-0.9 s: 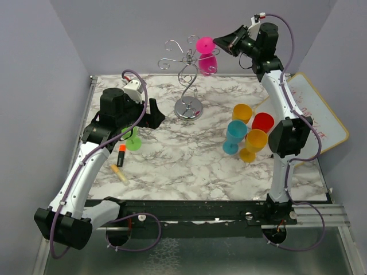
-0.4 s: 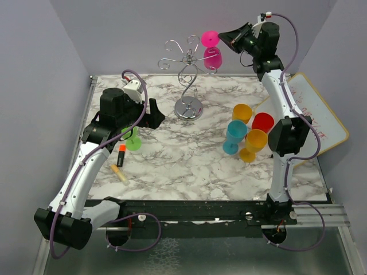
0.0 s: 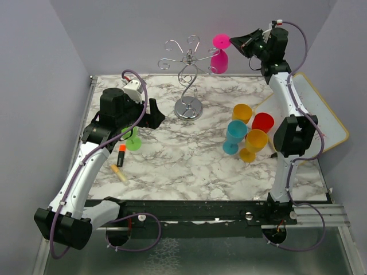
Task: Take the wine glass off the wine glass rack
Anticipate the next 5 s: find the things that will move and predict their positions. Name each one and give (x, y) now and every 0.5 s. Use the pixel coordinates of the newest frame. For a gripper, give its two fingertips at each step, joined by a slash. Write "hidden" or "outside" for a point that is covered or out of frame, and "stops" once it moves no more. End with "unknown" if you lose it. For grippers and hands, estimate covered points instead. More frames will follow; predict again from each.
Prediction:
pink wine glass: (220, 56) (231, 62) (236, 76) (229, 101) (217, 117) (210, 123) (202, 121) (191, 128) (191, 126) (193, 127) (197, 131)
robot's left gripper: (148, 112)/(165, 116) (151, 112)/(168, 117) (159, 108)/(173, 112) (177, 107)/(185, 110) (204, 113)/(210, 118) (209, 119)/(209, 119) (206, 125)/(206, 125) (195, 142)/(195, 142) (190, 148)/(190, 148) (188, 154)/(188, 154) (189, 160)/(189, 160)
robot's right gripper: (231, 40)/(231, 40) (246, 40)/(246, 40) (245, 63)/(245, 63) (238, 90)/(238, 90) (222, 107)/(222, 107) (216, 113)/(216, 113) (215, 116)/(215, 116) (214, 110)/(221, 109) (217, 104)/(227, 103) (209, 113)/(211, 110) (205, 113)/(203, 113)

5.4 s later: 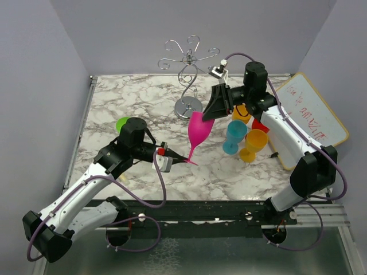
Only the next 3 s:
pink wine glass: (198, 132) (198, 131) (198, 133) (200, 134) (206, 134) stops
robot's left gripper: (188, 160)/(188, 160) (187, 153)/(185, 163) (185, 143)/(182, 168) (167, 117)/(181, 136) (138, 104)/(161, 109) (128, 105)/(151, 107) (127, 102)/(148, 103)
robot's right gripper: (202, 120)/(200, 120) (201, 121)/(201, 121) (198, 118)/(198, 118) (193, 131)/(193, 131) (198, 132)/(198, 131) (194, 135)/(202, 128) (203, 114)/(221, 103)

